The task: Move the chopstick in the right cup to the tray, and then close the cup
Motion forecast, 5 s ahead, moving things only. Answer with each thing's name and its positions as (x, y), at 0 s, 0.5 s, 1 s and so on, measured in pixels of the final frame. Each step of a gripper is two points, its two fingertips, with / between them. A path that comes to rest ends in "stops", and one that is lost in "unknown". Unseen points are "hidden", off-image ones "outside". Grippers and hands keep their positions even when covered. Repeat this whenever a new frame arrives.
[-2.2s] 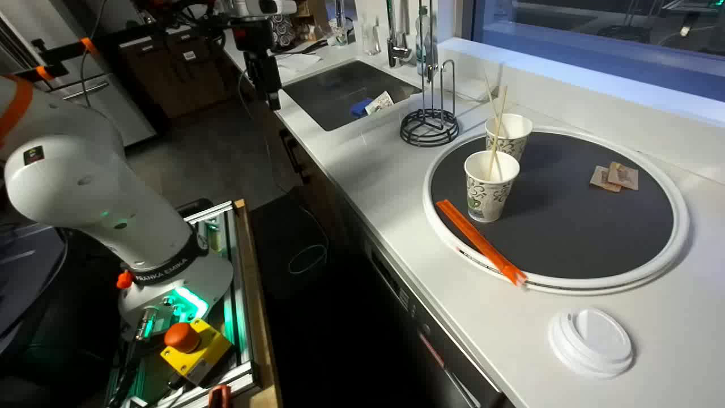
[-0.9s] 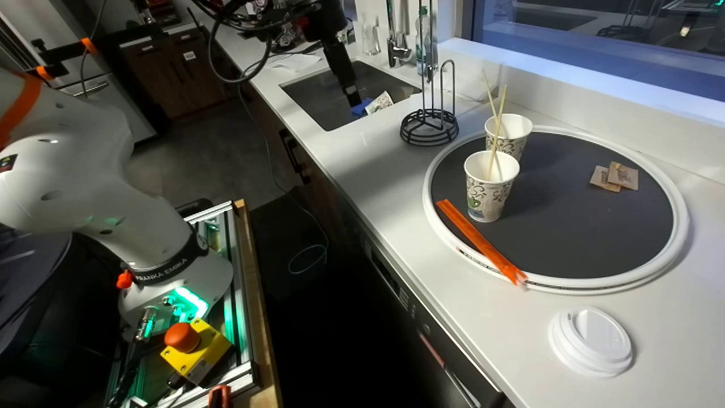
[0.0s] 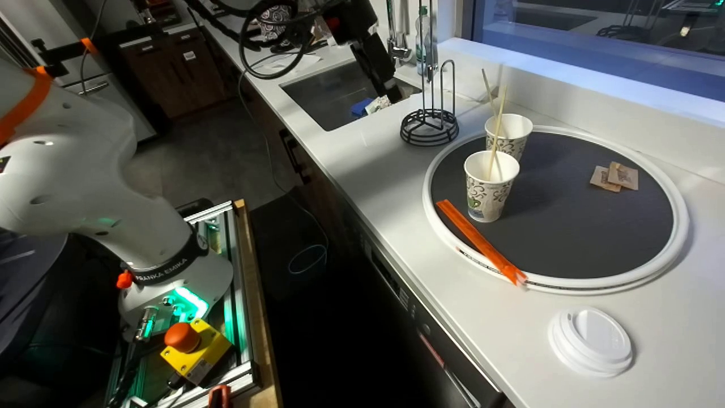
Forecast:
wooden chopstick: (496, 144) (496, 144) (496, 144) (496, 144) (495, 144) (495, 145) (499, 149) (506, 154) (513, 153) (512, 144) (509, 128)
gripper: (398, 101)/(385, 96) (451, 104)/(431, 97) (492, 105)/(458, 102) (493, 108)/(457, 104) (502, 106)/(464, 104) (511, 112)/(479, 112) (508, 116)/(500, 115) (524, 111)/(521, 111) (531, 107)/(528, 108) (535, 93)/(532, 94) (532, 77)/(528, 77)

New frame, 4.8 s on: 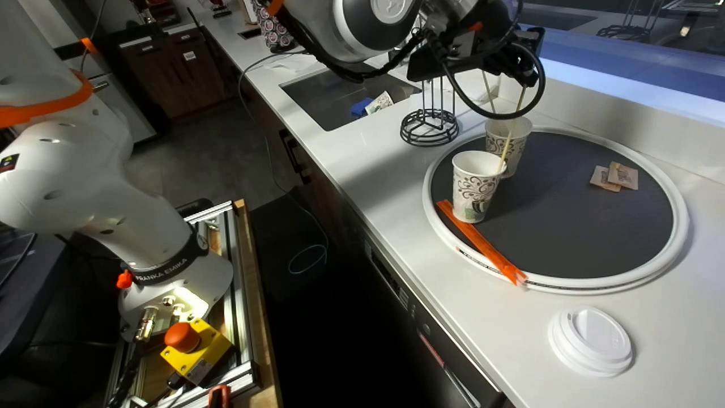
wooden chopstick: (510, 135) (508, 119) (523, 94) (543, 112) (557, 155) (592, 184) (591, 203) stops
gripper: (533, 82)/(530, 82) (530, 68)/(527, 69) (548, 32)/(544, 33) (571, 53)/(567, 54) (578, 109)/(574, 109) (614, 132)/(605, 132) (662, 126)/(613, 126) (665, 140)/(600, 129) (614, 209)/(569, 176) (604, 224)/(565, 187) (603, 274)/(569, 225)

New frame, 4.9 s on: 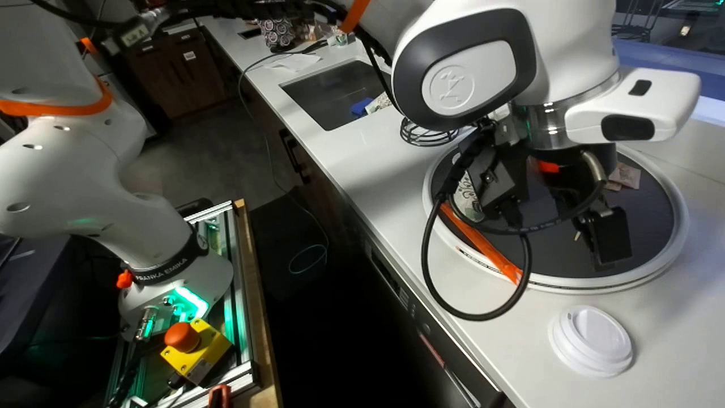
gripper: (603, 266)/(568, 219) (606, 318)/(577, 259) (603, 352)/(579, 286) (592, 370)/(584, 303) (578, 376)/(586, 314) (560, 366)/(577, 311) (567, 363)/(584, 318) (577, 360)/(592, 321) (583, 354)/(592, 329) (588, 350)/(594, 333) (597, 343)/(599, 338)

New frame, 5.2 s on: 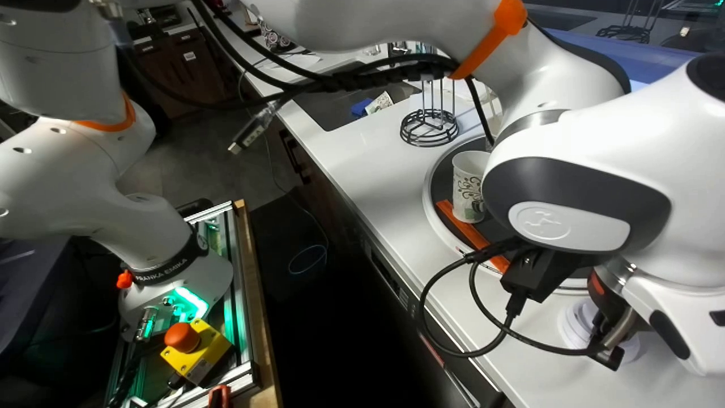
white plastic lid: (604, 329) (631, 338) (650, 324) (647, 272) (613, 218) (561, 182) (514, 157) (487, 148) (476, 151) (475, 158) (479, 159)
gripper: (598, 343)/(600, 338) (627, 353)/(629, 347) (657, 341)/(658, 334) (655, 282)/(655, 276) (631, 229)/(629, 224) (587, 187)/(584, 182) (532, 152)/(529, 148) (497, 143)/(494, 139) (490, 153)/(487, 149) (488, 162)/(485, 158) (495, 163)/(492, 159)

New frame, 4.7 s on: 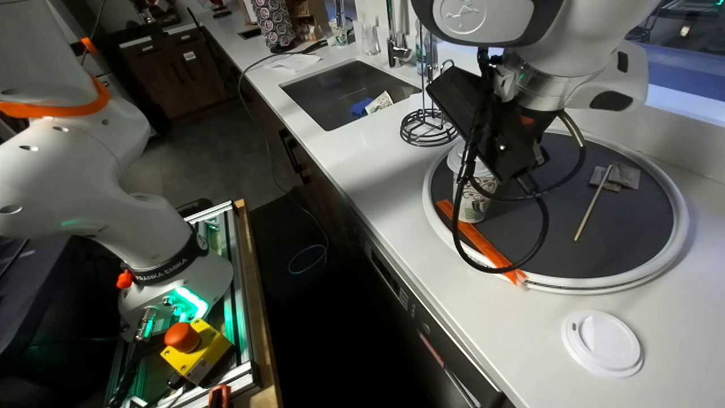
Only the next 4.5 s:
gripper: (491, 163)/(488, 159) (498, 164)/(495, 161) (500, 173)/(496, 168) (510, 184)/(487, 158) (521, 186)/(485, 146) (527, 178)/(489, 139) (528, 165)/(486, 127) (521, 151)/(477, 119) (517, 139)/(472, 113) (511, 135)/(465, 111)

